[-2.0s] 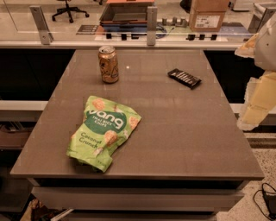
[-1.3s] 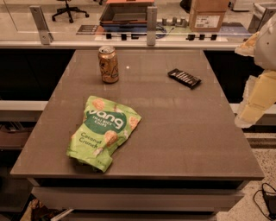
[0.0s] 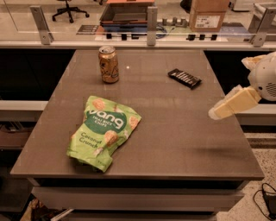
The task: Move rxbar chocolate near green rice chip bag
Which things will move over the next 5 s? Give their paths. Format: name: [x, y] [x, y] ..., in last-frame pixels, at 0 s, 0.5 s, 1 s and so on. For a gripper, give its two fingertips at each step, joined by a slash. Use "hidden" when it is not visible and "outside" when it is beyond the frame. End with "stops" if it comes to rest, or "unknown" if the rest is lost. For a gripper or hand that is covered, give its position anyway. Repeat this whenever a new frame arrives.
robot gripper with yellow fingers: [212, 115]/[244, 61] [201, 109]/[233, 65] [195, 105]/[225, 66] [192, 102]/[220, 67] [188, 99]/[215, 68] [183, 93]/[206, 65] [182, 91]/[207, 64] [180, 88]/[207, 63] [177, 89]/[206, 66] [176, 90]/[204, 69] [176, 88]/[204, 70]

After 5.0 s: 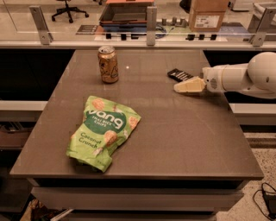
black chocolate rxbar: [185, 79] [185, 78] [188, 78] [189, 75] [194, 70] [197, 68] [198, 70] [201, 75] [203, 80] [203, 87] [200, 97]
robot gripper with yellow fingers: [176, 88]/[204, 70] [179, 84]/[199, 71] [185, 79]/[193, 72] [186, 76]/[194, 69] [191, 71]/[199, 64] [195, 69]/[201, 62] [196, 71]/[201, 64] [199, 77]/[205, 67] [201, 83]/[207, 72] [201, 90]/[207, 79] [198, 100]/[205, 88]

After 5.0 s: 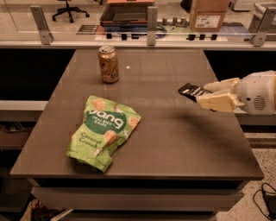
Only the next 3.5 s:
black chocolate rxbar: [200, 97] [194, 106] [187, 114] [180, 119] [174, 121] [170, 123] [169, 123] [166, 124]
robot gripper with yellow fingers: [198, 100]/[205, 88] [192, 110]/[201, 96] [185, 118]/[194, 104] [178, 123]/[188, 109] [172, 125]/[182, 112] [168, 127]/[178, 113] [167, 126]/[177, 113] [163, 129]/[173, 114]

